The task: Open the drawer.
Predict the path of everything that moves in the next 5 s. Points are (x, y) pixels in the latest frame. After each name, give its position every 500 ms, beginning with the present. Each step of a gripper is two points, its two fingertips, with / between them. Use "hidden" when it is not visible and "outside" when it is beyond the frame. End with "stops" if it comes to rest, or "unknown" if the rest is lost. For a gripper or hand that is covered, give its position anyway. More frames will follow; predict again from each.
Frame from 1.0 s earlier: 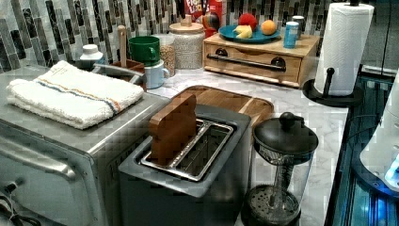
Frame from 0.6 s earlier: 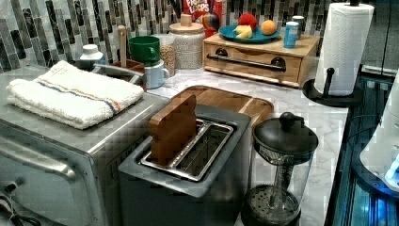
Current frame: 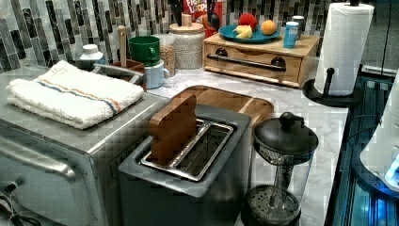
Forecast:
black robot gripper: (180, 26)/(209, 22) (205, 39)/(226, 32) (221, 39)/(234, 30) (232, 43)/(241, 34) (233, 50)/(242, 40) (233, 57)/(243, 47) (233, 64)/(243, 53) (236, 69)/(245, 59) (233, 69)/(243, 60) (231, 73)/(243, 61) (226, 76)/(240, 63)

